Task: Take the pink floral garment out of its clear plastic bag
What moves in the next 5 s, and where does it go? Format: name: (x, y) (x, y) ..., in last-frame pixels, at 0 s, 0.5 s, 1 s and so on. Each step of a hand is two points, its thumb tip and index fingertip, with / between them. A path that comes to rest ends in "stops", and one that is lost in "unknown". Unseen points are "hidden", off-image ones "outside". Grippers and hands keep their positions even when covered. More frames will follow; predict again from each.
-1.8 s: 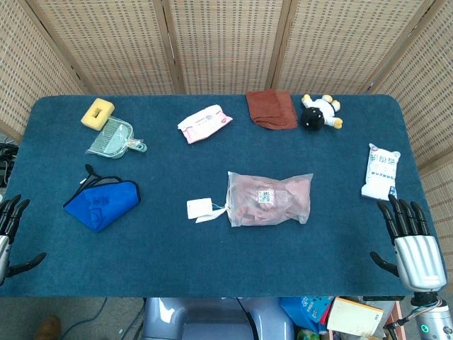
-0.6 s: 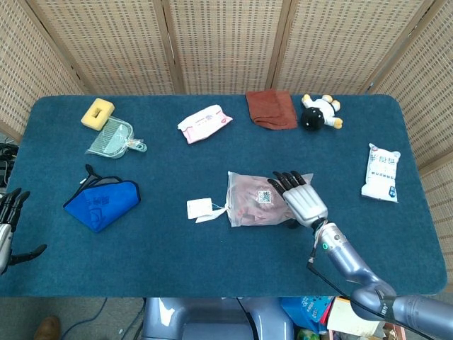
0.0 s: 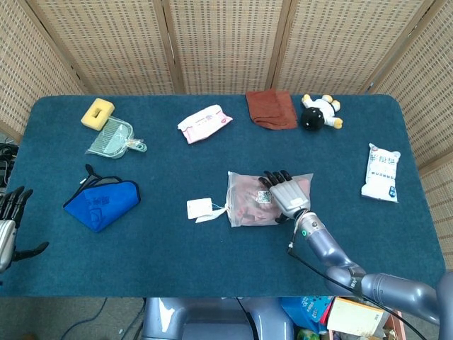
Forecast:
clear plastic bag: (270, 199) (271, 200) (267, 203) (243, 204) (222, 205) (213, 205) (212, 205) (215, 203) (215, 205) stops
pink floral garment: (268, 200) (270, 201) (265, 205) (242, 206) (221, 207) (213, 206) (211, 207) (214, 204) (214, 206) stops
left robot hand: (49, 243)/(33, 190) (49, 242)/(33, 188) (54, 238)/(42, 186) (106, 221)/(109, 183) (153, 207)/(166, 182) (173, 206)/(183, 186) (176, 206)/(185, 188) (177, 209)/(182, 192) (180, 206)/(183, 193) (182, 207)/(186, 192) (184, 205)/(189, 190)
right robot hand: (276, 220)/(259, 178) (280, 216)/(268, 184) (277, 215)/(268, 194) (257, 215)/(247, 193) (239, 215)/(227, 192) (231, 216)/(220, 192) (229, 217)/(218, 192) (232, 215)/(221, 191) (231, 217)/(222, 193) (229, 215)/(218, 191) (228, 218)/(217, 193)

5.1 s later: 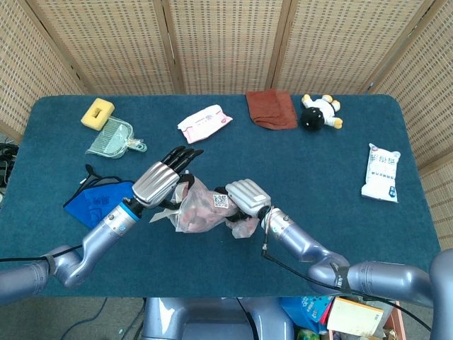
clear plastic bag: (212, 207) (210, 208) (208, 207) (207, 207) (209, 206) (208, 204) (205, 203) (204, 195) (207, 192) (216, 193) (221, 194)
pink floral garment: (211, 208) (209, 208) (207, 208) (207, 208) (207, 207) (206, 206) (202, 203) (202, 197) (205, 193) (213, 195) (218, 195)
left robot hand: (184, 205)/(190, 189) (186, 207)/(195, 190) (190, 204)/(199, 190) (193, 203)/(202, 190) (193, 200)/(201, 189) (191, 197)/(198, 188) (186, 193)/(193, 186) (184, 183)/(191, 178) (188, 178)/(194, 172) (197, 180)/(205, 174) (202, 181)/(209, 175)
right robot hand: (228, 218)/(217, 193) (226, 218)/(216, 193) (223, 219)/(214, 193) (222, 219)/(213, 193) (223, 218)/(214, 192) (224, 219)/(214, 192) (228, 227)/(213, 191) (248, 229)/(231, 179) (295, 234)/(273, 199) (251, 230)/(263, 228) (229, 241)/(241, 230)

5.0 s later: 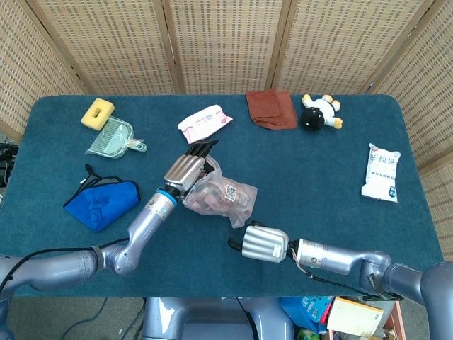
clear plastic bag: (221, 194) (222, 195) (221, 196) (221, 197) (221, 197) (220, 197) (222, 192) (248, 184) (268, 184) (281, 184) (284, 182)
pink floral garment: (218, 195) (219, 197) (219, 198) (219, 198) (219, 199) (216, 197) (212, 190) (176, 179) (153, 170) (138, 166) (135, 175)
left robot hand: (202, 181)/(209, 175) (204, 183)/(211, 177) (204, 184)/(211, 178) (203, 185)/(210, 178) (203, 185)/(210, 178) (199, 182)/(205, 176) (182, 177)/(187, 166) (143, 157)/(143, 143) (82, 143)/(78, 130) (27, 143)/(22, 129) (18, 161)/(17, 149)
right robot hand: (229, 241)/(241, 230) (225, 233)/(237, 224) (224, 227)/(236, 219) (228, 226)/(238, 217) (231, 225)/(239, 217) (237, 223)/(244, 216) (252, 220)/(260, 211) (278, 209)/(287, 200) (298, 202)/(306, 193) (312, 198)/(319, 189) (324, 202)/(316, 186)

